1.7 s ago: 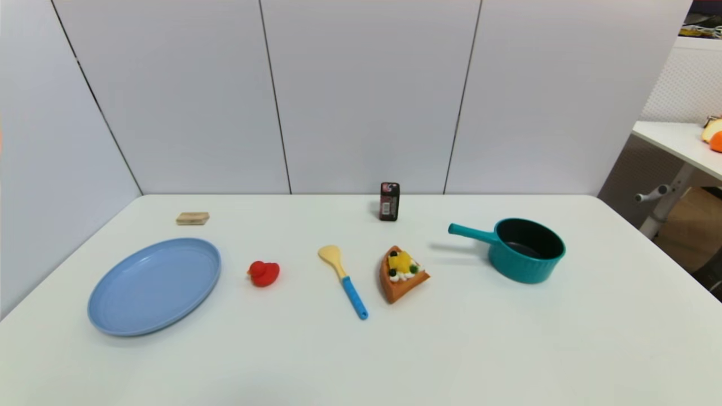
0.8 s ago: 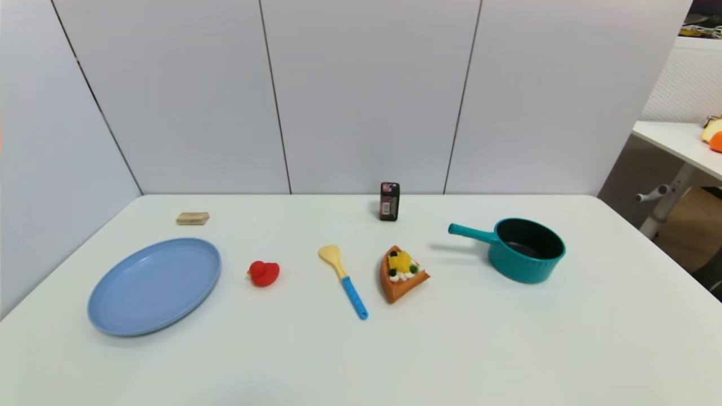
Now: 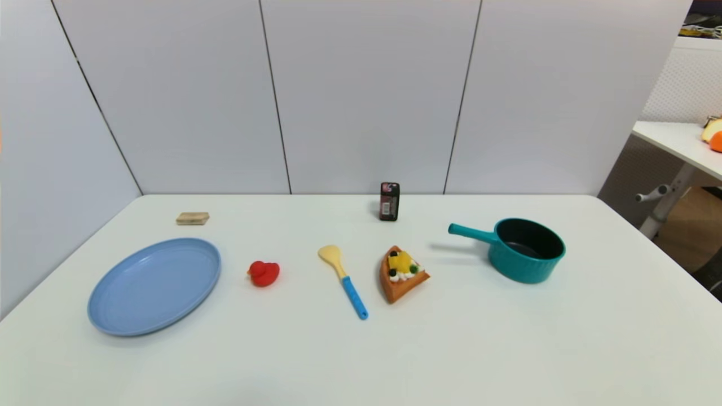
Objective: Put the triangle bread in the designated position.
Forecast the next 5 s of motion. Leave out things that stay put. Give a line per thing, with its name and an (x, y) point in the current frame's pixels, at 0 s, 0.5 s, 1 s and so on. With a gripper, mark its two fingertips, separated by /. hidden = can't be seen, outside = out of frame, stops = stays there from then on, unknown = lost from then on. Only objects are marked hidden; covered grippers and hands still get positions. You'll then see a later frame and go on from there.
robot's left gripper: outside outside (29, 268)/(106, 319) (214, 202)/(247, 262) (326, 210)/(349, 268) (374, 218)/(400, 269) (393, 226)/(424, 273) (390, 226)/(428, 265) (393, 224)/(432, 264) (392, 231)/(433, 268) (385, 251)/(425, 289)

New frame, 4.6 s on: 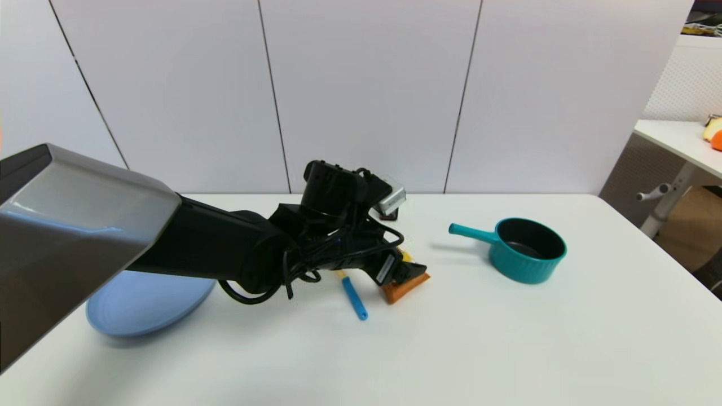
triangle bread with toppings: (402, 274) (402, 274) (402, 274) (402, 274) (402, 274) (402, 274) (402, 274) (402, 274) (402, 274) (392, 260) (380, 243)
robot's left gripper: (390, 235)/(431, 273) (386, 251)/(426, 289) (391, 253)/(430, 291) (394, 253)/(432, 290) (395, 251)/(432, 288) (387, 254)/(424, 289) (388, 255)/(424, 290) (389, 255)/(426, 291) (392, 255)/(429, 292) (402, 263)/(425, 286) (401, 254)/(423, 275)

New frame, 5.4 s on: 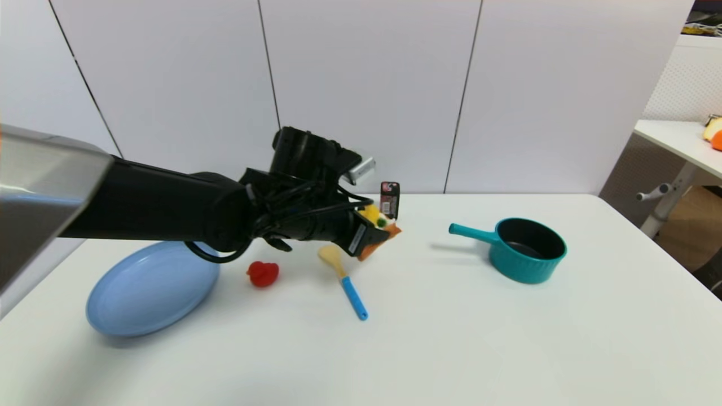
triangle bread with toppings: (371, 230) (288, 252) (205, 274) (136, 307) (109, 352) (104, 372) (102, 372) (107, 368) (112, 367) (116, 367) (121, 368)
robot's left gripper: (369, 218)/(391, 236) (278, 193)/(299, 210) (191, 241)/(213, 262) (129, 284)/(156, 305) (96, 346)/(128, 364) (91, 364)/(125, 377) (88, 358)/(123, 367) (95, 355)/(128, 363) (93, 351)/(138, 361) (90, 347)/(145, 359) (79, 315)/(141, 330)

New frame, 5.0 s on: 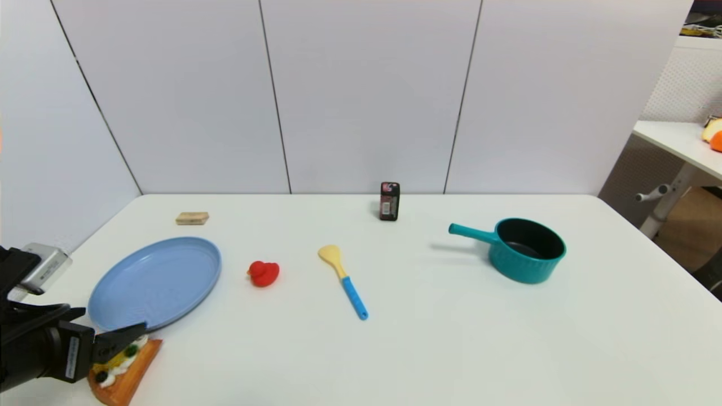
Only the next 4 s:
robot's left gripper: (79, 315)/(141, 330) (38, 237)/(114, 256) outside/(54, 240) outside/(15, 342) outside/(39, 402) outside outside stops

